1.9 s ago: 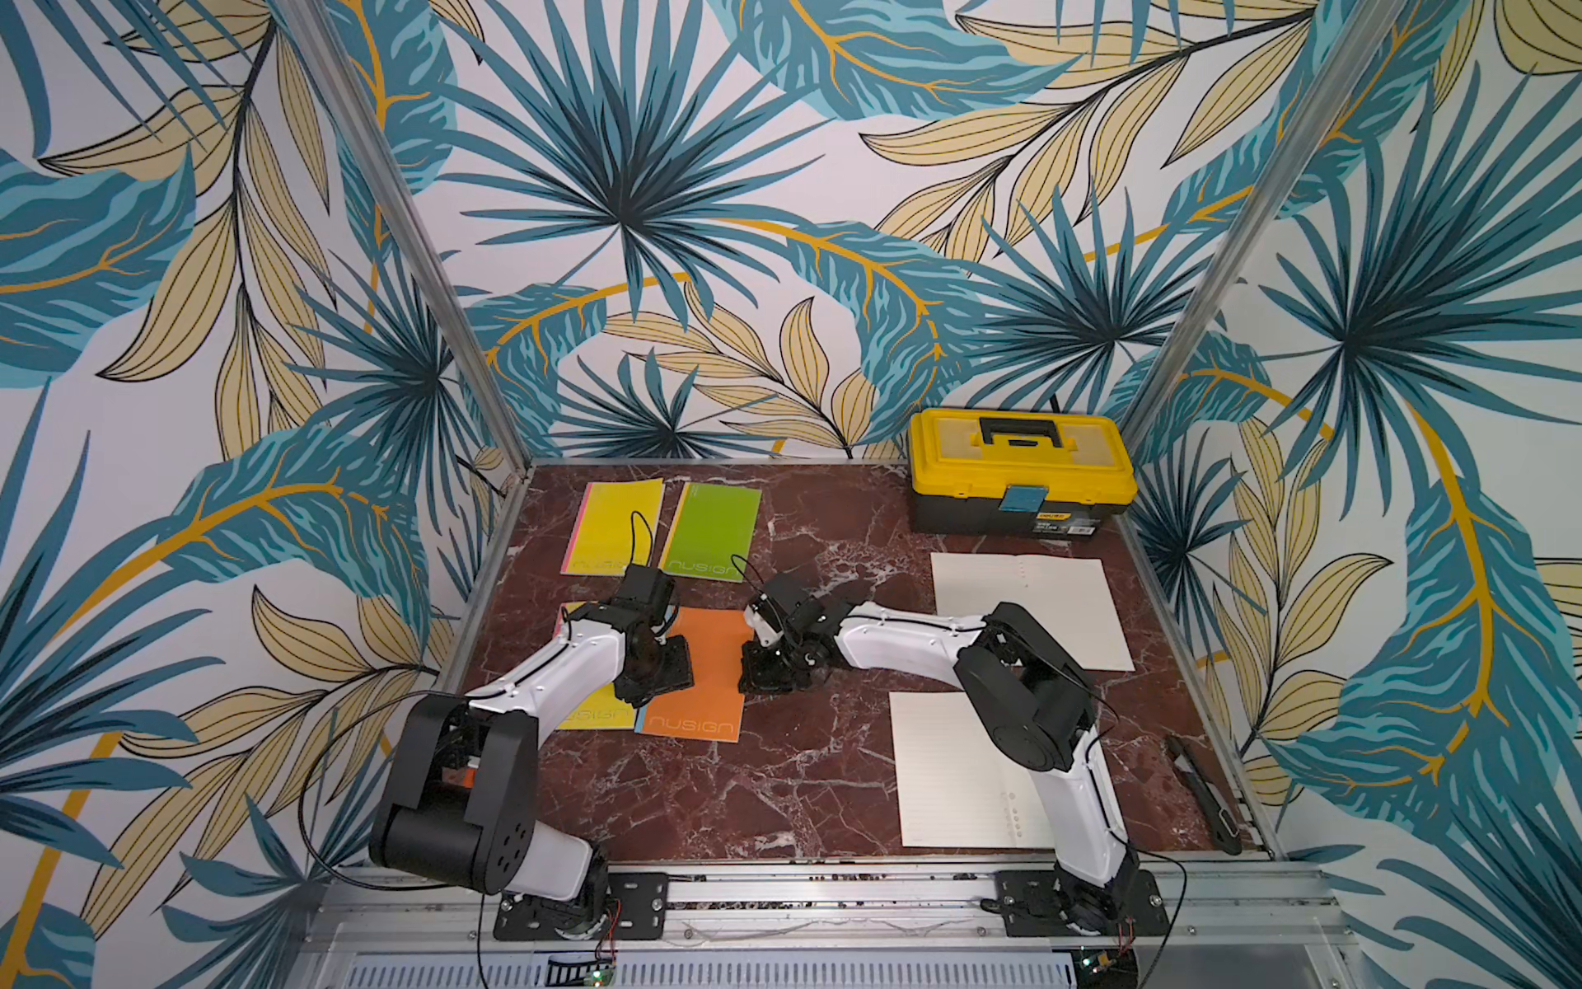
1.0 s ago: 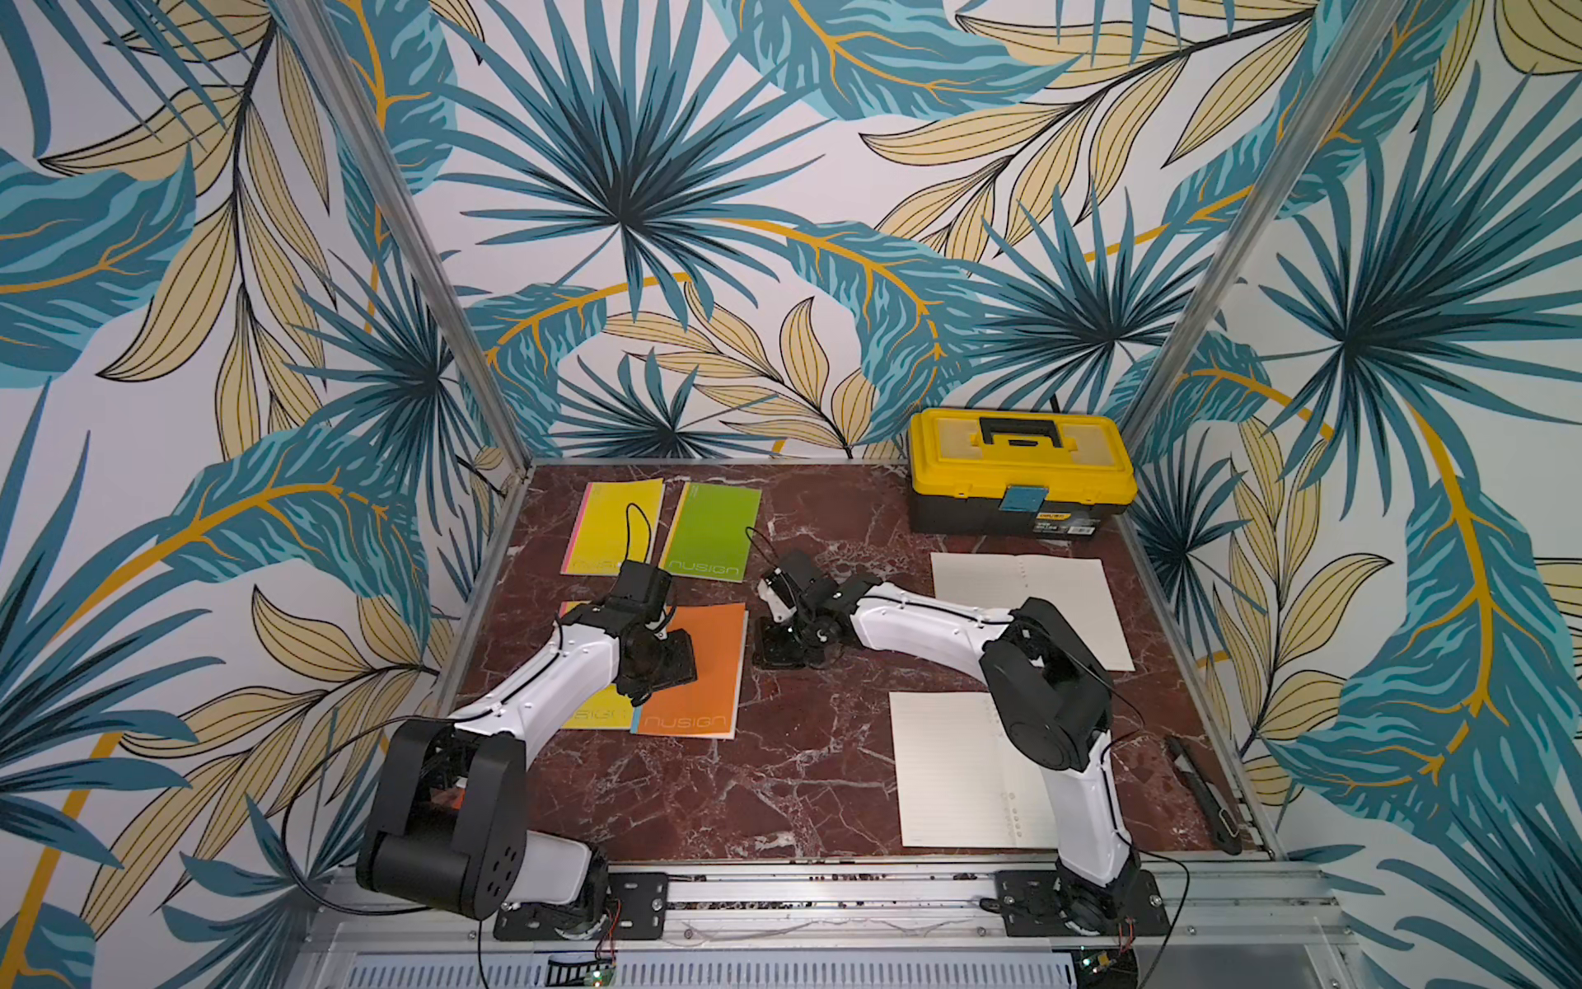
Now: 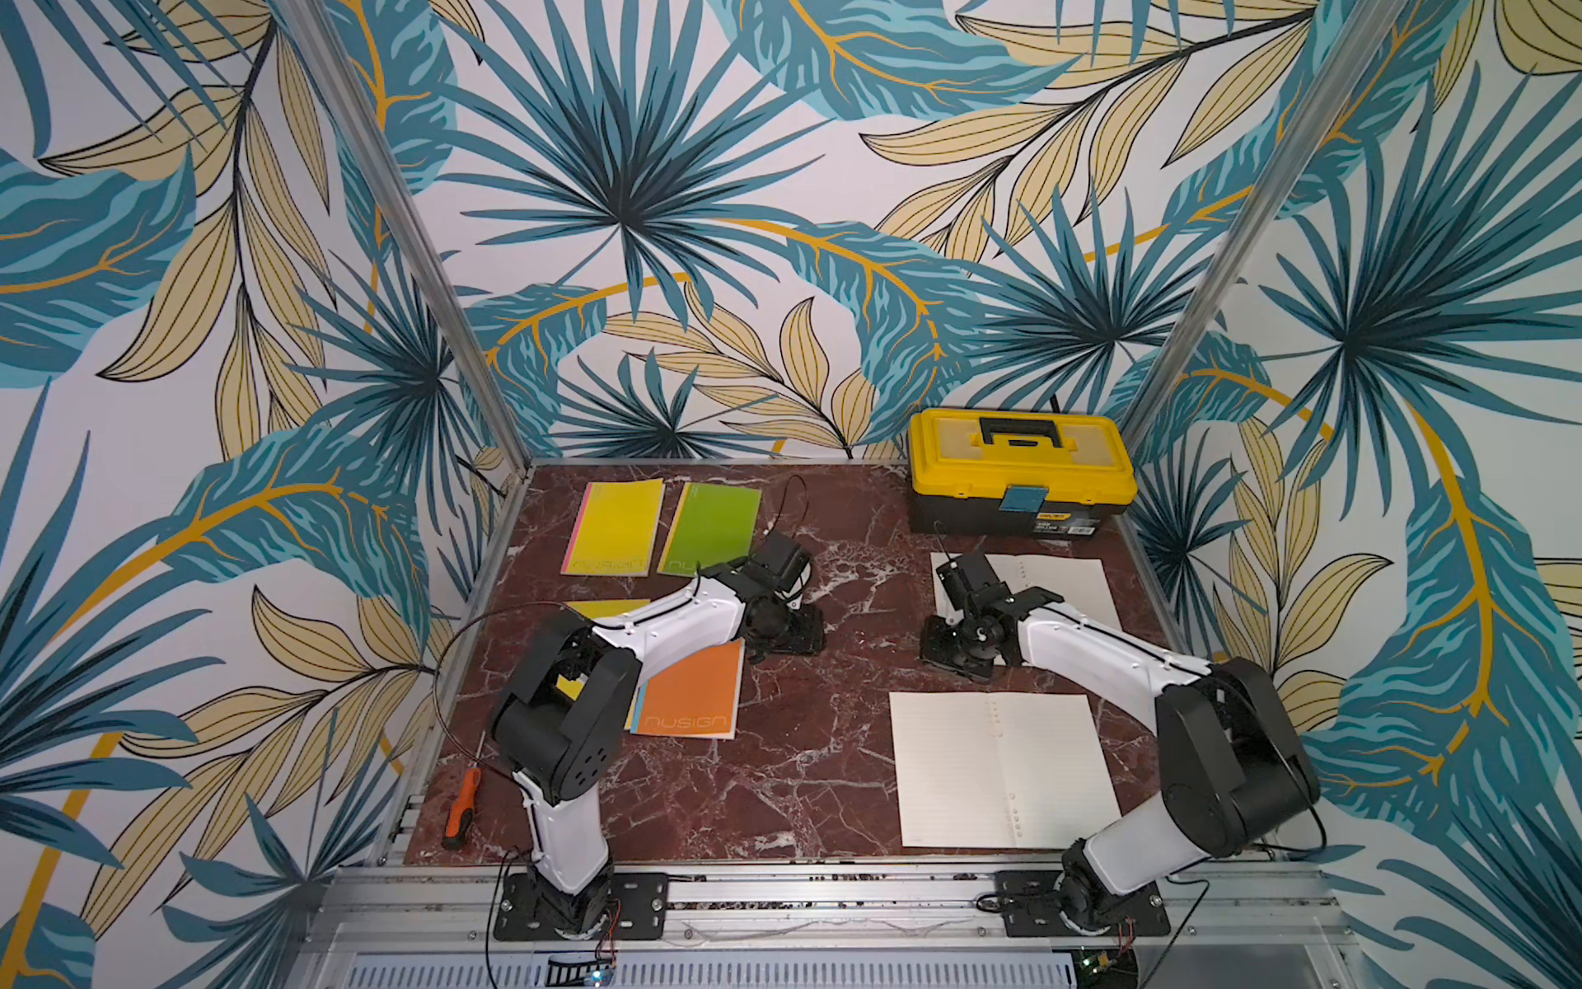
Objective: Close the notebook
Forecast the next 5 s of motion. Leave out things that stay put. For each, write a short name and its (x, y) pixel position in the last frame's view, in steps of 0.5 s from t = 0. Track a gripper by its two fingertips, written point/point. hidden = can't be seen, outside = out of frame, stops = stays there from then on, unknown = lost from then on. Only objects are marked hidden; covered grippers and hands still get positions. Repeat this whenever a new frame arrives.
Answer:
purple notebook: (1004, 769) (1004, 769) (1004, 769) (991, 765) (925, 743) (860, 722) stops
robot's left gripper: (793, 643)/(824, 644) (811, 650)/(842, 651) (812, 647)/(842, 649) (806, 642)/(837, 643) (793, 650)/(824, 650) (773, 651)/(804, 650) (759, 672)/(790, 672) (755, 683)/(786, 682) stops
robot's right gripper: (925, 659)/(934, 661) (966, 708)/(973, 711) (952, 724)/(958, 726) (925, 714)/(930, 715) (865, 686)/(869, 687) (811, 670)/(815, 671) (848, 696)/(854, 697) (857, 705)/(861, 706) stops

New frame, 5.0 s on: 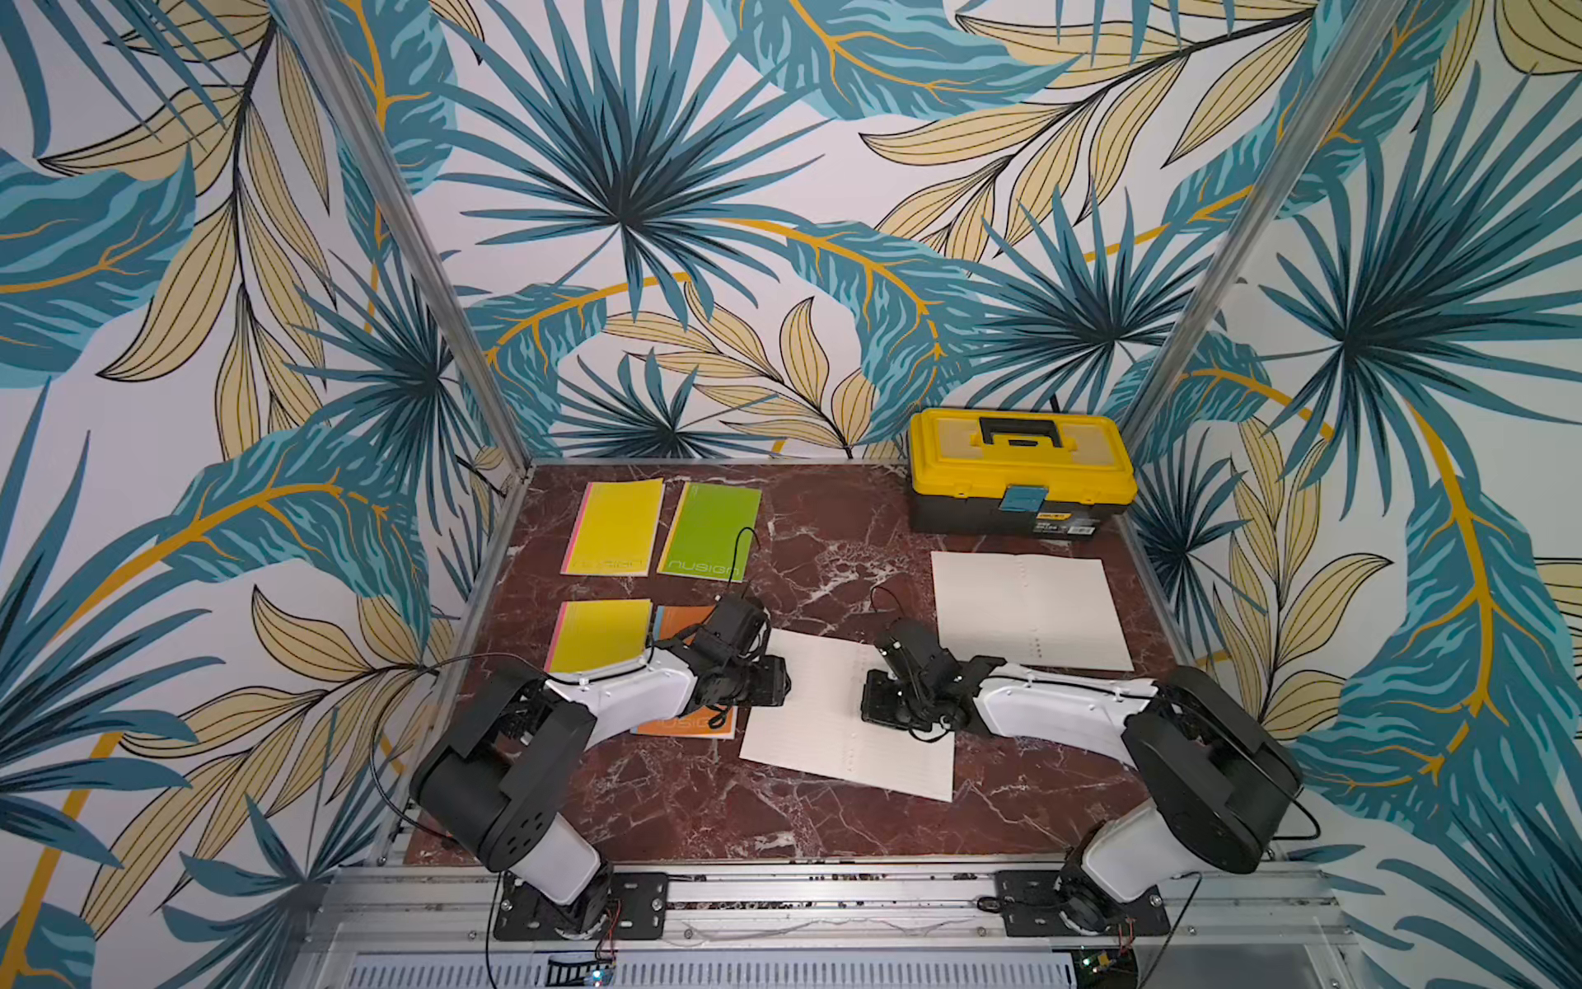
robot's left gripper: (759, 688)/(790, 688) (763, 683)/(793, 683) (765, 682)/(795, 682) (782, 680)/(809, 681) (806, 692)/(830, 694) (807, 695)/(829, 697) (830, 673)/(850, 677) (846, 686)/(866, 690) (839, 688)/(861, 692) (847, 687)/(867, 691) (859, 689)/(878, 693)
robot's right gripper: (864, 707)/(868, 708) (861, 705)/(865, 706) (861, 704)/(865, 705) (860, 702)/(864, 703) (851, 697)/(854, 697) (858, 702)/(862, 703) (892, 712)/(900, 714) (937, 702)/(947, 705) (943, 723)/(950, 725) (966, 732)/(972, 734) (951, 728)/(955, 730)

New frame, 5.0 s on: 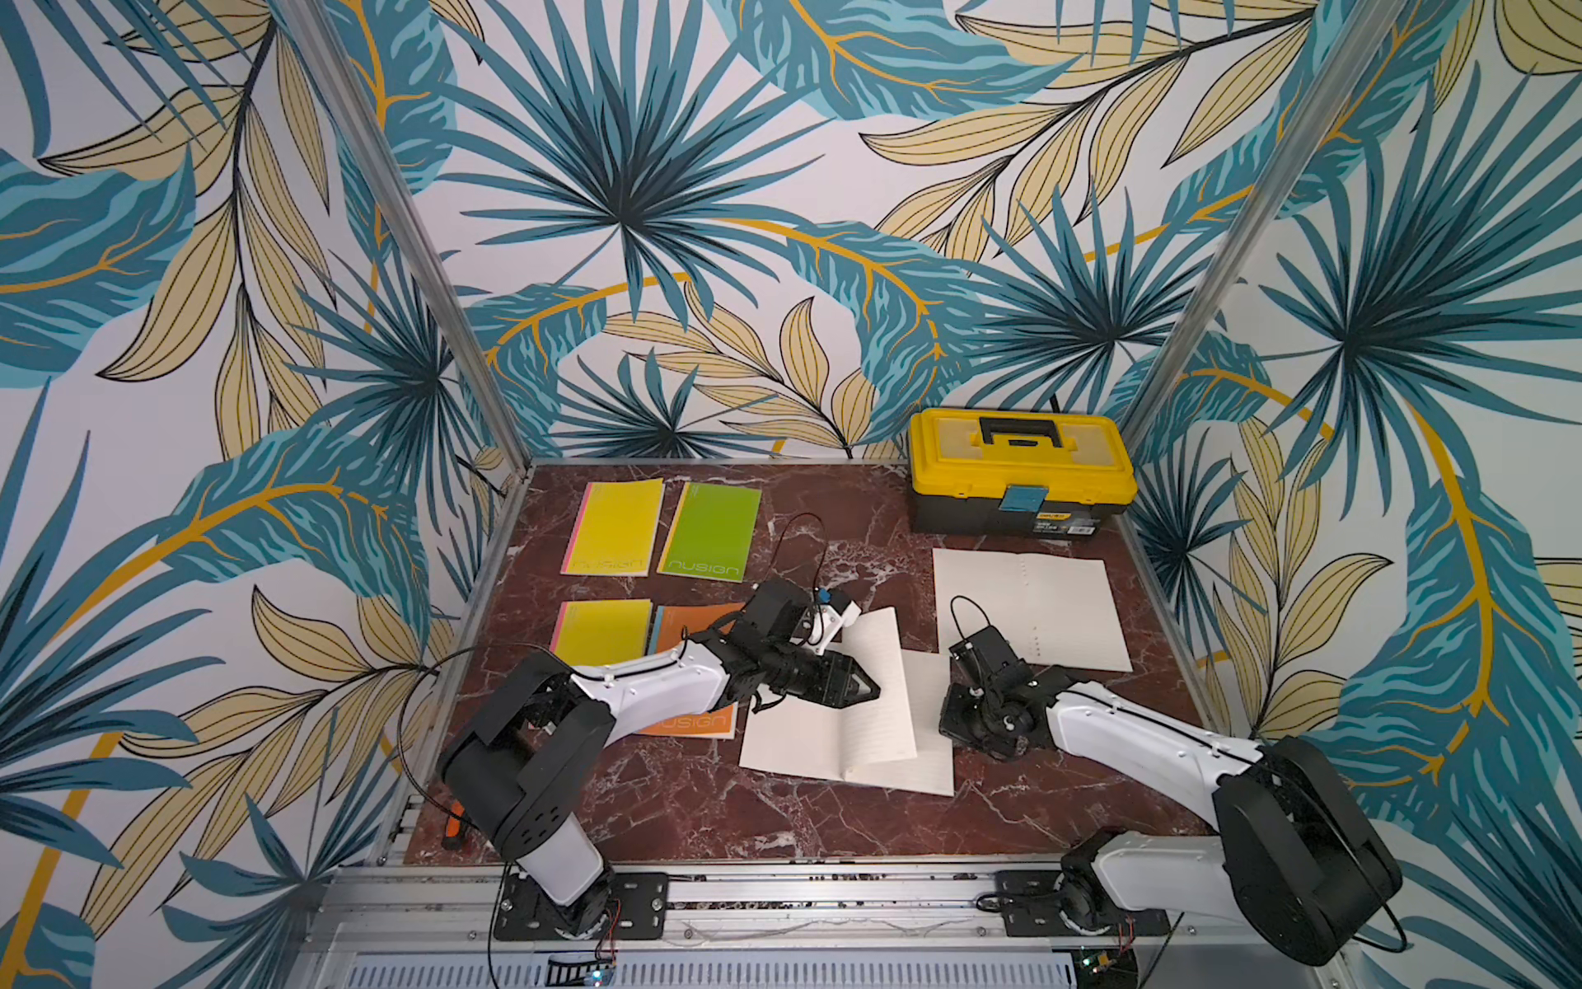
robot's left gripper: (859, 689)/(878, 693) (845, 693)/(865, 697) (845, 697)/(865, 700) (844, 707)/(864, 709) (855, 706)/(874, 707) (865, 706)/(883, 707) (877, 703)/(894, 703) (876, 699)/(894, 699) (809, 633)/(829, 633) (730, 663)/(751, 658) (737, 671)/(757, 667)

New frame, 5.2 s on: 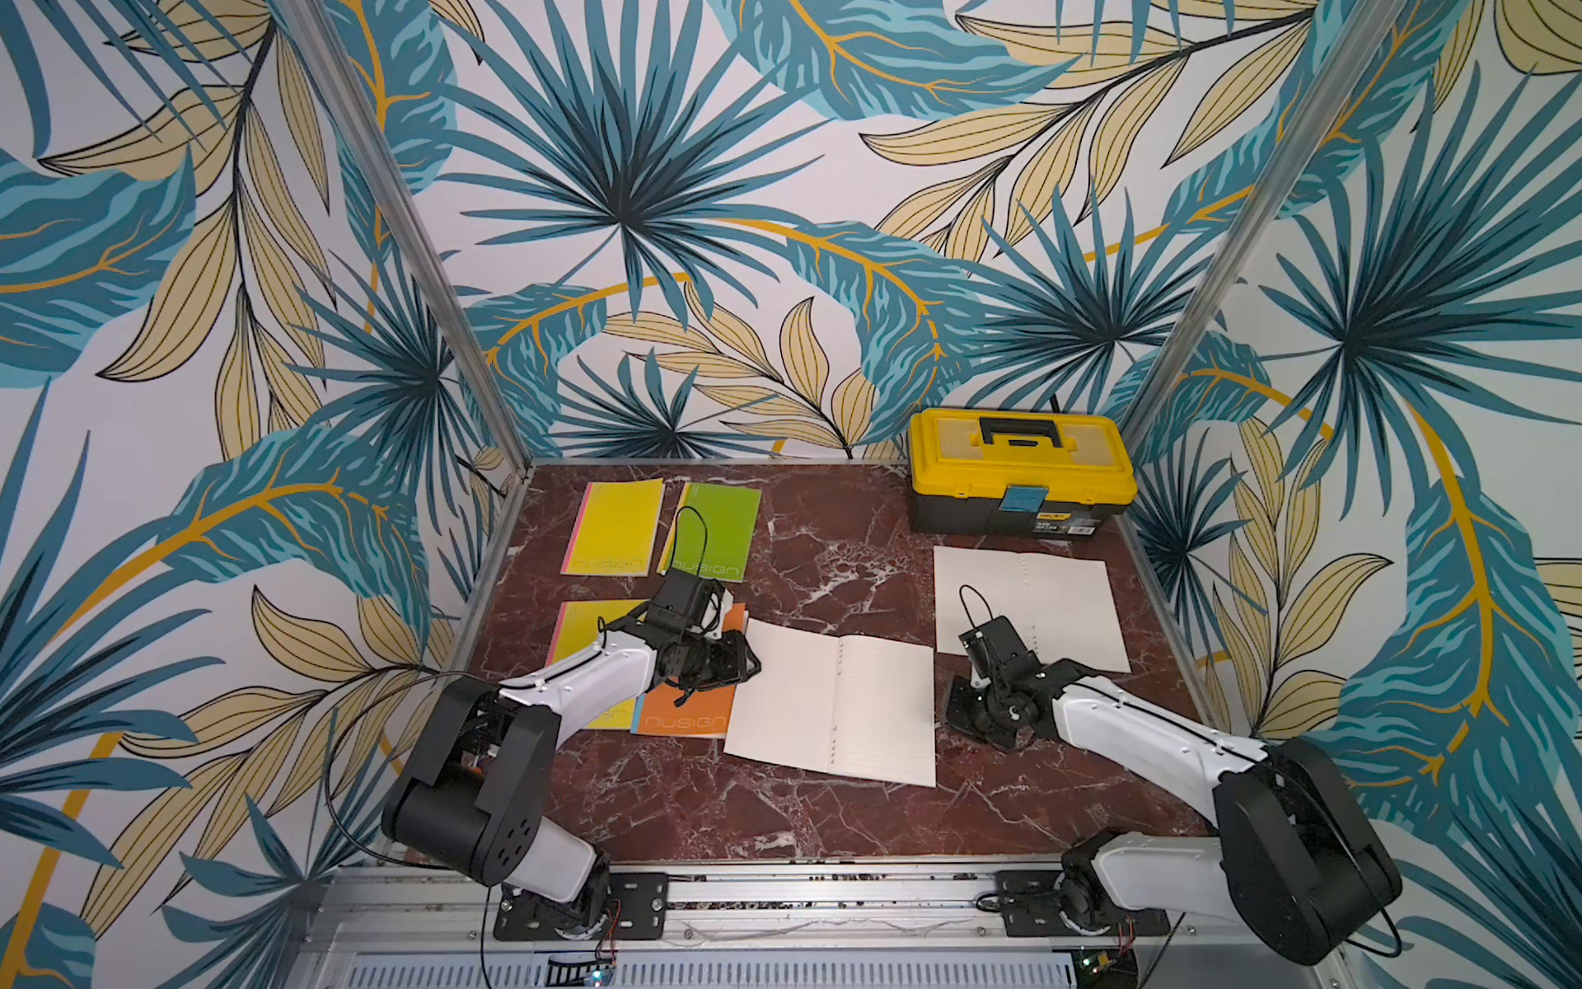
robot's left gripper: (739, 672)/(759, 667) (753, 670)/(772, 666) (771, 657)/(788, 654) (806, 656)/(822, 655) (836, 654)/(850, 653) (850, 666)/(864, 665) (843, 698)/(862, 698) (828, 687)/(848, 686) (824, 685)/(844, 685) (823, 685)/(844, 685) (797, 697)/(818, 698)
robot's right gripper: (946, 720)/(951, 722) (933, 711)/(937, 713) (920, 703)/(925, 706) (910, 696)/(914, 698) (909, 695)/(913, 697) (923, 698)/(928, 701) (935, 679)/(941, 682) (925, 691)/(933, 694) (896, 701)/(904, 704) (877, 696)/(882, 698) (886, 694)/(891, 696)

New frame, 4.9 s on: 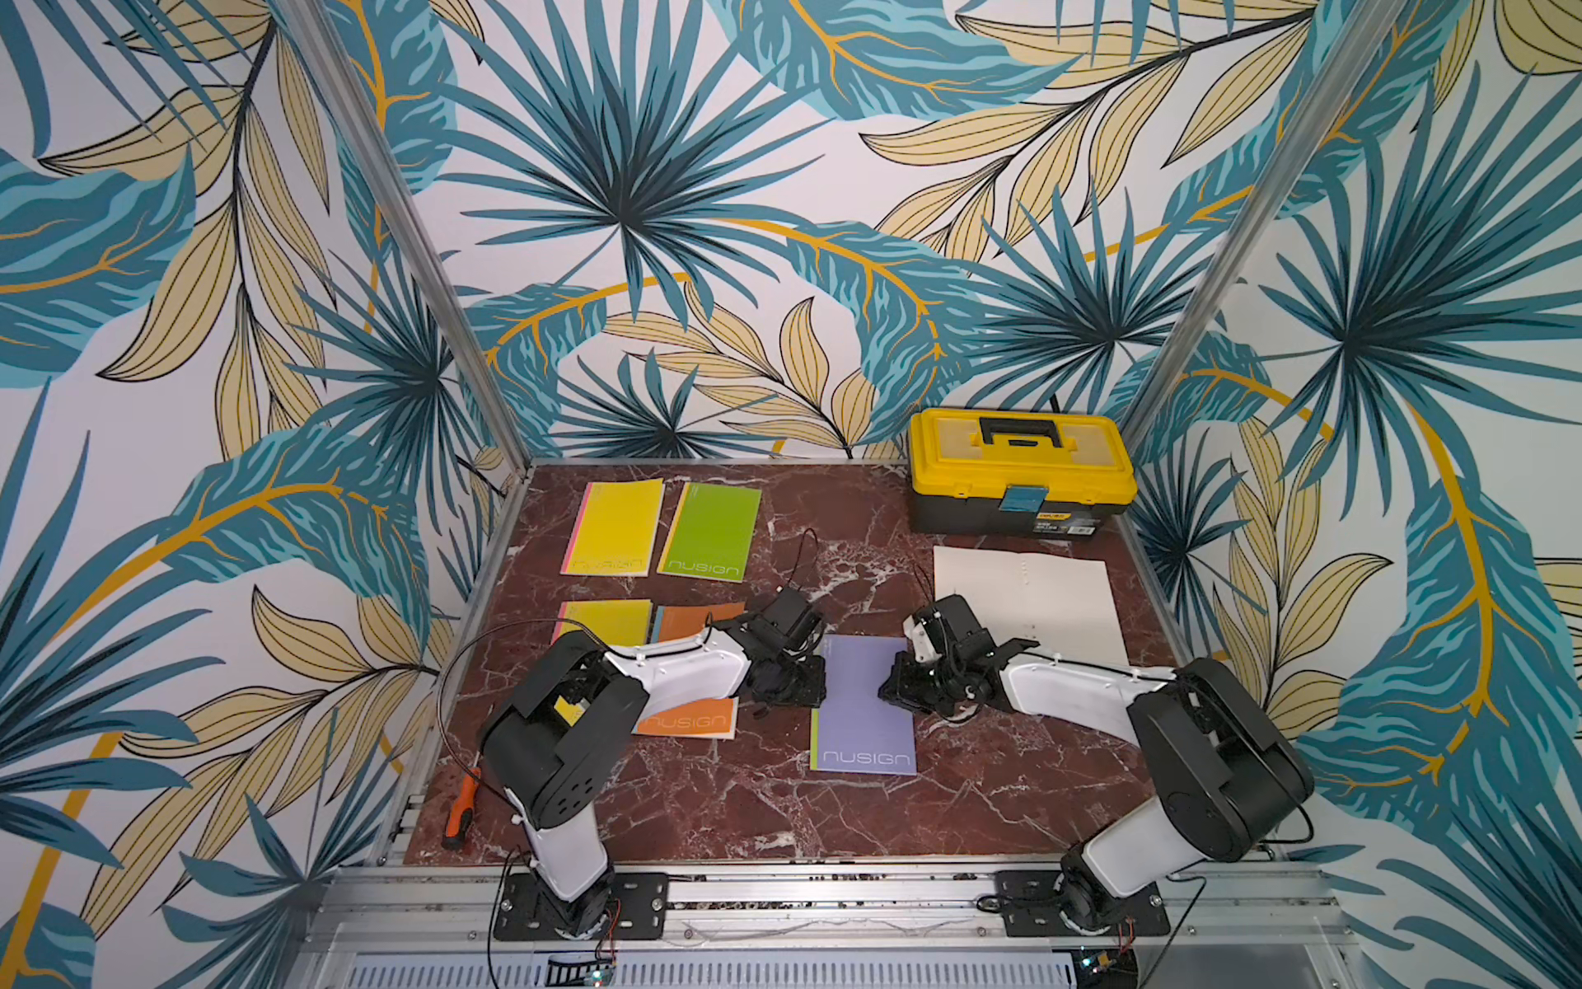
purple notebook: (863, 705) (863, 705) (863, 705) (860, 702) (853, 688) (842, 651) (831, 601) (826, 569) (826, 556) stops
robot's left gripper: (803, 694)/(824, 694) (791, 704)/(813, 705) (799, 711)/(821, 713) (804, 715)/(824, 717) (808, 700)/(825, 702) (792, 661)/(809, 661) (787, 615)/(804, 615) (784, 588)/(800, 587) (786, 566)/(801, 566) stops
robot's right gripper: (882, 694)/(886, 696) (889, 704)/(897, 705) (908, 720)/(922, 722) (905, 734)/(914, 735) (896, 723)/(903, 724) (876, 678)/(883, 679) (867, 625)/(874, 627) (861, 583)/(867, 585) stops

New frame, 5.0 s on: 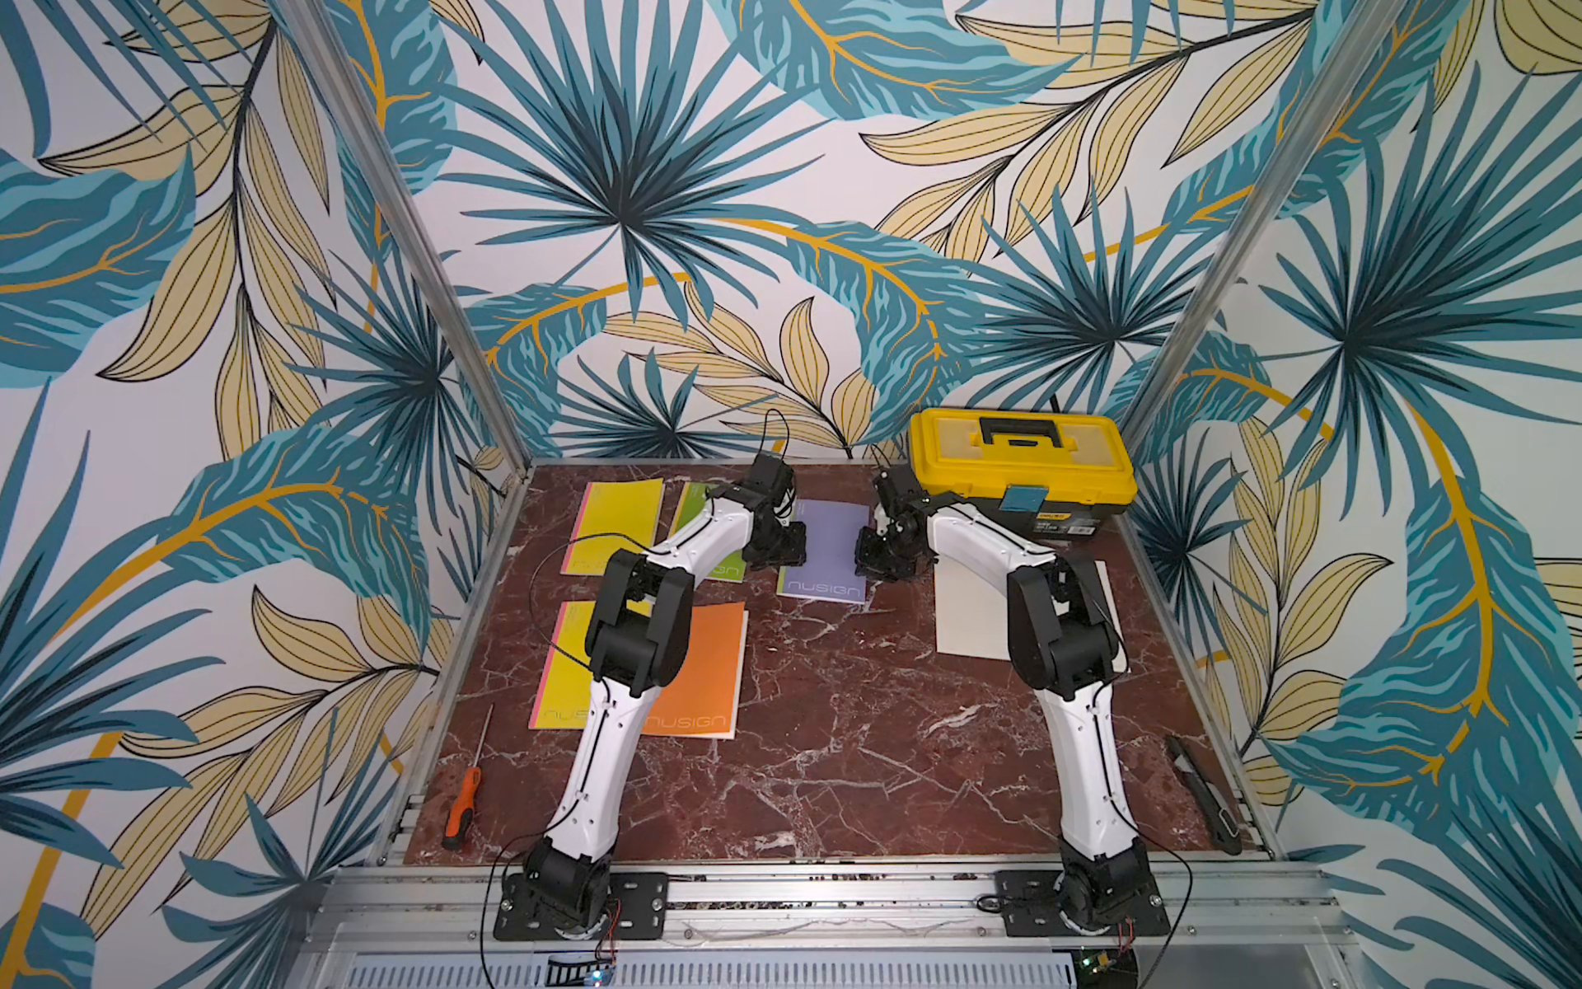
robot's left gripper: (786, 560)/(808, 560) (787, 561)/(813, 561) (778, 562)/(807, 562) (788, 594)/(819, 594) (787, 597)/(818, 597) (787, 598)/(819, 598) (787, 598)/(819, 598) (789, 599)/(821, 599) (794, 602)/(826, 602) (796, 603)/(828, 603) (814, 607)/(846, 608)
robot's right gripper: (857, 571)/(865, 574) (861, 560)/(874, 564) (926, 581)/(941, 586) (988, 610)/(999, 615) (1011, 619)/(1022, 624) (1019, 619)/(1030, 624) (1014, 620)/(1024, 625) (1009, 619)/(1018, 625) (1000, 631)/(1010, 636) (983, 642)/(993, 646) (1015, 602)/(1025, 606)

